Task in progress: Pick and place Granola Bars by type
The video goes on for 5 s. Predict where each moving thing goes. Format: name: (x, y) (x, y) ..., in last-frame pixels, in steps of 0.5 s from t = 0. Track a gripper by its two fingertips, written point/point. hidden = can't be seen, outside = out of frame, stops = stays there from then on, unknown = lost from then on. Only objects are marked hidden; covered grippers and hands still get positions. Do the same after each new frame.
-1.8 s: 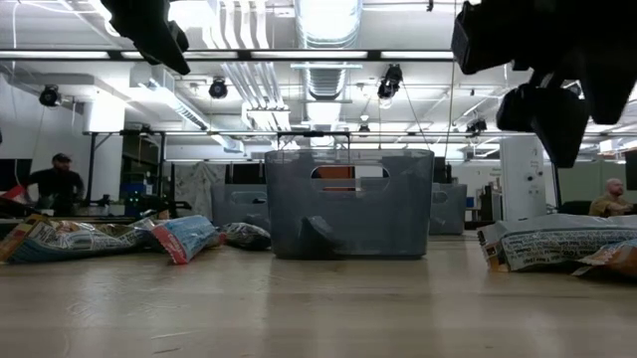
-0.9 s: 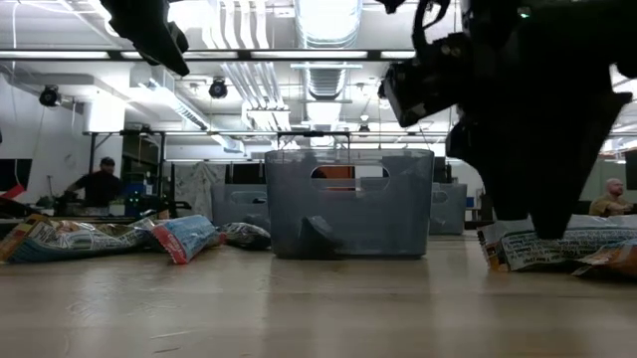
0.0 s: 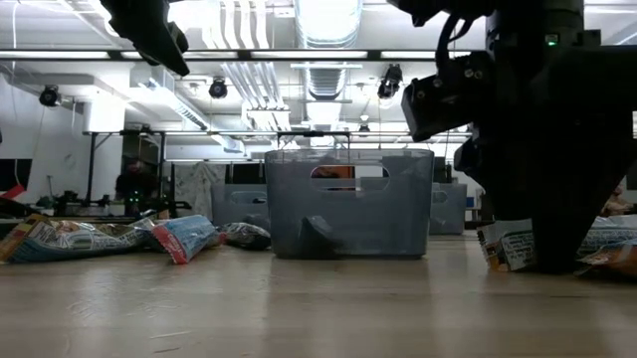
white wrapped granola bar: (569, 243) (568, 242) (565, 240) (565, 138) (538, 50) (496, 18) (463, 46) (444, 77) (430, 118) (420, 153) (416, 174)
robot's right gripper: (552, 274)/(520, 263) (557, 280)/(530, 271) (548, 268)/(541, 266) (548, 171)/(542, 173) (478, 47)/(478, 53) (453, 18)/(454, 24) (427, 49)/(429, 53) (422, 75)/(425, 78) (413, 122)/(417, 124) (402, 154)/(406, 156) (403, 172)/(407, 174)

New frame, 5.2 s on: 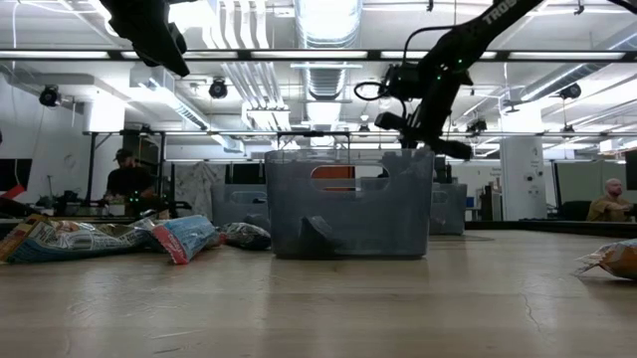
white wrapped granola bar: (416, 180) (416, 185) (421, 219) stops
robot's left gripper: (184, 74)/(184, 73) (184, 74)/(184, 74) (184, 74)/(184, 74) (184, 74)/(184, 74) (184, 74)/(184, 74) (184, 74)/(184, 74) (201, 67)/(201, 65) (212, 75)/(213, 55) (201, 83)/(213, 64) (201, 92)/(235, 78) (166, 140)/(209, 136)
robot's right gripper: (403, 175)/(407, 177) (402, 175)/(409, 178) (397, 173)/(415, 180) (397, 171)/(412, 177) (398, 137)/(400, 138) (411, 61)/(411, 61) (430, 5)/(430, 5) stops

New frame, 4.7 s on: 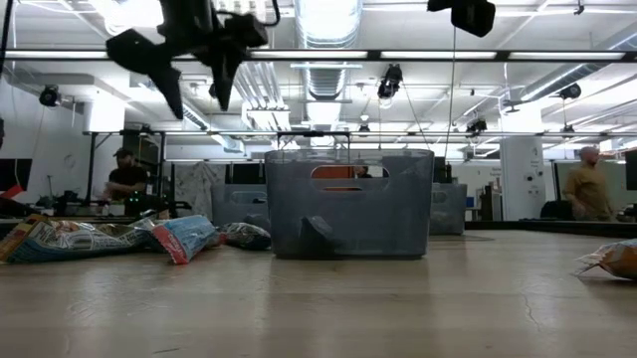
dark blue granola bar: (159, 235) (159, 235) (159, 235) (159, 235) (159, 235) (159, 235) (160, 235) (160, 234) (161, 222) (198, 173) (258, 125)
robot's left gripper: (179, 118)/(218, 111) (180, 161)/(225, 153) (168, 187)/(215, 180) (156, 213)/(203, 210) (154, 234)/(202, 234) (150, 242)/(197, 243) (157, 242)/(188, 243) (163, 243)/(181, 243) (168, 239)/(179, 239) (202, 189)/(213, 187) (272, 126)/(281, 121)

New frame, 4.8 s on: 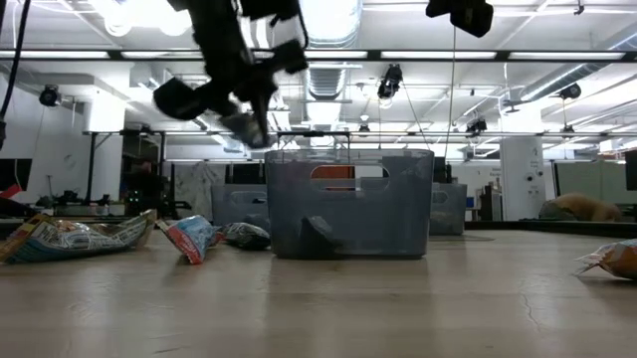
dark blue granola bar: (245, 128) (278, 120) (312, 112) (328, 114) (340, 144) (376, 234) stops
robot's left gripper: (252, 144)/(262, 141) (300, 110)/(309, 104) (327, 119)/(336, 111) (329, 138)/(339, 131) (333, 148)/(346, 139) (340, 157)/(364, 139) (342, 143)/(358, 130) (314, 121)/(314, 121) (258, 125)/(258, 125) (256, 108)/(256, 108) (228, 18)/(228, 18)
robot's right gripper: (428, 15)/(428, 15) (428, 16)/(428, 16) (427, 18)/(427, 18) (428, 20)/(428, 20) (429, 20)/(429, 20) (430, 21)/(430, 21) (430, 21)/(430, 21) (430, 21)/(430, 21) (440, 29)/(440, 29) (451, 38)/(451, 38) (451, 38)/(451, 38)

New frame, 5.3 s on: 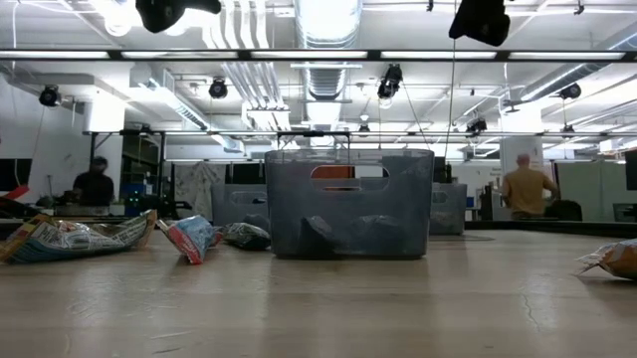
robot's left gripper: (218, 11)/(218, 11) (220, 23)/(220, 23) (222, 28)/(222, 28) stops
robot's right gripper: (452, 36)/(452, 37) (455, 39)/(455, 39) (466, 39)/(466, 39) (498, 39)/(498, 39) (534, 11)/(534, 11) outside outside outside outside outside outside

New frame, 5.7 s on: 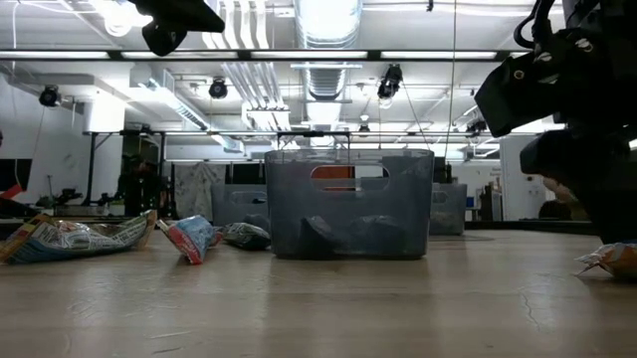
robot's right gripper: outside outside/(635, 286) outside outside outside outside outside/(629, 280) outside outside/(635, 252) outside outside

